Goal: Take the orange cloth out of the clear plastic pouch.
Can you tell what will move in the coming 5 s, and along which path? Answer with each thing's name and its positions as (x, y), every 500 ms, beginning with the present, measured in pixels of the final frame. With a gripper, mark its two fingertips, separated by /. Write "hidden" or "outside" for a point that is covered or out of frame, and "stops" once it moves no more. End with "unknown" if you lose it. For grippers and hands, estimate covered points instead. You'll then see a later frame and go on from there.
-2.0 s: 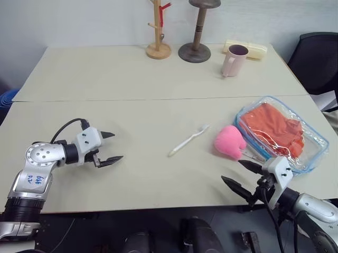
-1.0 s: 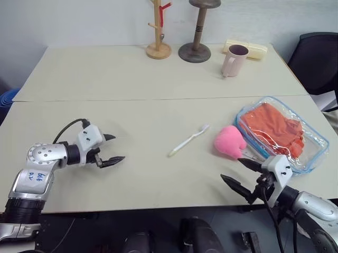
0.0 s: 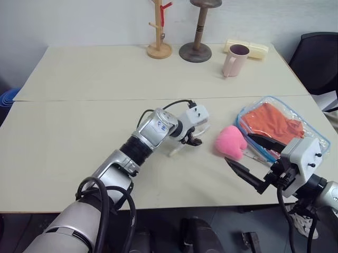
white toothbrush: (189, 140) (178, 139) (52, 161) (40, 164) (40, 164) hidden hidden (40, 164) stops
clear plastic pouch with blue trim: (280, 135) (280, 135) (280, 135) (280, 135) (279, 135) (276, 130) (234, 119) (173, 124) (165, 122) (178, 120) (185, 127)
orange cloth: (274, 130) (274, 130) (274, 130) (274, 130) (271, 129) (267, 124) (227, 113) (170, 123) (162, 121) (173, 118) (180, 127)
pink plush heart keychain: (230, 142) (230, 142) (230, 142) (230, 142) (230, 142) (229, 142) (210, 145) (192, 150) (199, 147) (232, 150) (203, 168)
left gripper: (193, 130)/(202, 142) (185, 132)/(188, 134) (58, 149)/(64, 160) (44, 153)/(45, 155) (138, 132)/(140, 160) (160, 131)/(157, 160) (155, 131)/(154, 159) (151, 135)/(150, 165) (150, 138)/(149, 168) (149, 140)/(148, 170) (150, 137)/(148, 167)
right gripper: (247, 134)/(224, 157) (239, 133)/(218, 157) (206, 133)/(196, 161) (208, 134)/(198, 160) (269, 129)/(251, 149) (266, 142)/(263, 146) (234, 129)/(232, 131) (182, 133)/(181, 136) (180, 115)/(179, 131) (216, 106)/(208, 128) (206, 115)/(194, 139)

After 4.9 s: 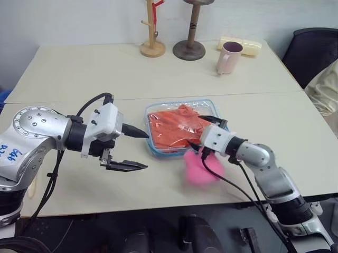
clear plastic pouch with blue trim: (184, 128) (190, 124) (191, 124) (192, 124) (192, 124) (192, 124) (188, 123) (185, 124) (182, 130) (180, 132) (181, 133)
orange cloth: (178, 128) (185, 125) (186, 124) (187, 124) (187, 123) (187, 123) (183, 122) (180, 123) (177, 130) (175, 132) (176, 133)
pink plush heart keychain: (203, 168) (203, 169) (194, 167) (185, 165) (187, 166) (187, 166) (183, 165) (163, 162) (109, 159) (100, 162) (106, 162)
left gripper: (150, 137)/(148, 167) (149, 138)/(148, 167) (150, 138)/(149, 168) (152, 139)/(150, 168) (156, 140)/(153, 169) (175, 149)/(168, 176) (193, 160)/(185, 178) (167, 165)/(165, 168) (115, 160)/(117, 163) (106, 154)/(110, 167) (121, 120)/(122, 148)
right gripper: (198, 116)/(187, 141) (238, 110)/(224, 133) (218, 134)/(210, 149) (199, 157)/(195, 165) (205, 162)/(205, 168) (232, 133)/(234, 147) (225, 127)/(227, 136) (224, 134)/(225, 136) (222, 144)/(223, 146) (231, 148)/(233, 159) (231, 144)/(226, 170)

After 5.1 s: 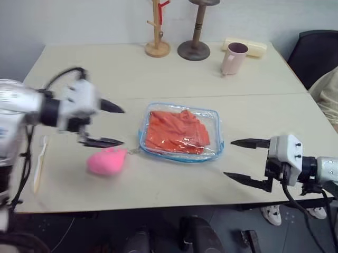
clear plastic pouch with blue trim: (181, 133) (182, 133) (185, 134) (190, 137) (193, 137) (194, 134) (194, 133) (195, 133) (196, 135) (189, 123) (186, 127)
orange cloth: (176, 133) (177, 133) (180, 134) (185, 135) (189, 135) (187, 133) (189, 131) (191, 130) (196, 135) (220, 183) (243, 165)
pink plush heart keychain: (107, 161) (111, 161) (113, 161) (115, 162) (120, 161) (123, 161) (130, 158) (136, 157) (136, 159) (138, 157) (137, 161)
left gripper: (125, 112)/(125, 143) (168, 132)/(160, 156) (172, 140)/(165, 155) (173, 142)/(174, 145) (180, 138)/(181, 142) (182, 137)/(183, 140) (187, 130)/(188, 133) (188, 127)/(189, 130) (189, 126)/(191, 130) (168, 128)/(170, 130) (156, 125)/(159, 134)
right gripper: (230, 143)/(223, 172) (217, 145)/(207, 171) (216, 146)/(206, 169) (212, 148)/(205, 168) (198, 150)/(196, 152) (202, 131)/(196, 153) (191, 130)/(189, 153) (182, 132)/(183, 152) (187, 141)/(189, 143) (222, 192)/(223, 195) (257, 172)/(251, 181)

